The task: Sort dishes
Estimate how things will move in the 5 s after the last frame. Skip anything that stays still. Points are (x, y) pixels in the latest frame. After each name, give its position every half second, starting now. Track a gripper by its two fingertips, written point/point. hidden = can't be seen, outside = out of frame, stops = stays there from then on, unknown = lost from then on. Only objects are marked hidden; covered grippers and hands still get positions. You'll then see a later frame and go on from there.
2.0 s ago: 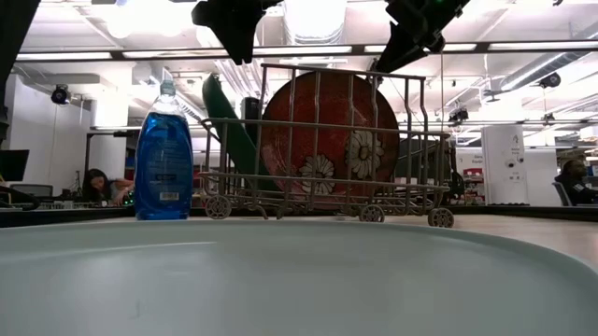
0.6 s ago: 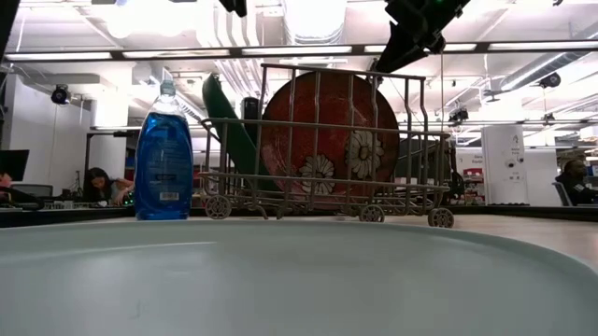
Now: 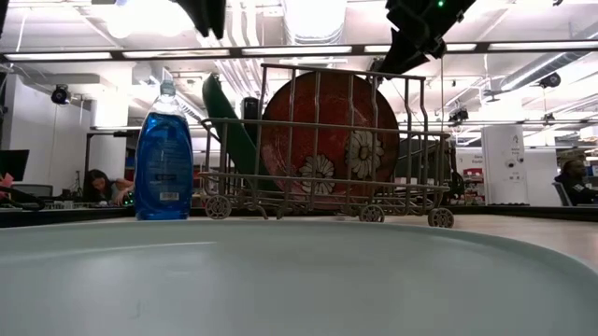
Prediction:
robot's left gripper: (217, 39)/(208, 38) (205, 65)/(194, 66) (213, 55)/(203, 56) (218, 68)/(208, 70) (218, 75)/(208, 76) (215, 86)/(204, 86) (223, 71)/(214, 74) (213, 18)/(207, 15) (144, 31)/(132, 25) (69, 115)/(47, 114) (47, 181)/(19, 181)
robot's right gripper: (380, 76)/(386, 78) (375, 72)/(382, 75) (375, 72)/(382, 75) (375, 72)/(382, 75) (375, 72)/(382, 75) (375, 72)/(382, 75) (375, 72)/(382, 75) (379, 66)/(384, 68) (402, 48)/(403, 57) (464, 61)/(462, 75) (502, 87)/(502, 114)

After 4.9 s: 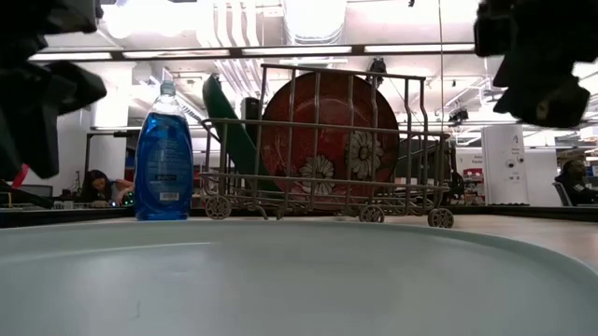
pale green plate: (271, 291) (271, 291) (271, 291) (271, 291) (276, 117) (327, 247) (388, 96) (361, 0) (358, 0) (344, 20) (336, 48)
robot's left gripper: (46, 172)/(19, 172) (53, 202)/(28, 202) (53, 207)/(28, 206) (31, 215)/outside (33, 271)/outside (58, 240)/(21, 249) (85, 127)/(59, 127) (118, 60)/(103, 57) (138, 27)/(132, 25) (141, 25)/(136, 22) (141, 25)/(136, 22)
robot's right gripper: (499, 88)/(498, 110) (527, 121)/(527, 154) (480, 182)/(487, 217) (440, 225)/(458, 262) (402, 227)/(423, 265) (385, 191)/(386, 193) (451, 42)/(451, 42) outside outside outside (382, 3)/(382, 3)

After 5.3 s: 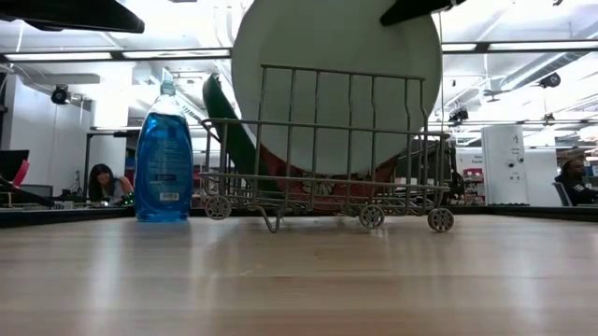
pale green plate: (336, 72) (334, 91) (328, 98) (330, 96) (330, 93) stops
robot's left gripper: (141, 25)/(136, 22) (141, 26)/(136, 22) (141, 27)/(136, 24) (140, 27)/(136, 24) (141, 27)/(136, 24) (140, 28)/(136, 25) (140, 29)/(135, 26) (140, 29)/(135, 26) outside outside outside
robot's right gripper: (383, 21)/(383, 21) (379, 37)/(379, 37) (374, 48)/(374, 48) (374, 47)/(373, 49) (378, 41)/(377, 46) (394, 55)/(392, 63) (407, 43)/(401, 61) (450, 37)/(441, 68) outside/(413, 9) outside outside

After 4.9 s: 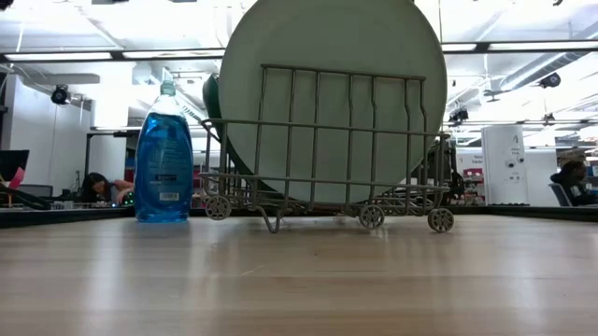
robot's left gripper: outside (140, 0)/outside (134, 21)/(131, 20) (132, 53)/(135, 53) (113, 67)/(121, 70) (125, 100)/(132, 101) (119, 110)/(126, 111) stops
robot's right gripper: outside (459, 13)/(448, 20) (461, 26)/(457, 28) (460, 37)/(456, 38) (455, 43)/(454, 43) (452, 54)/(451, 53) (452, 53)/(451, 54) (452, 53)/(451, 53) (467, 44)/(463, 46) (487, 75)/(481, 77) (485, 74)/(478, 76)

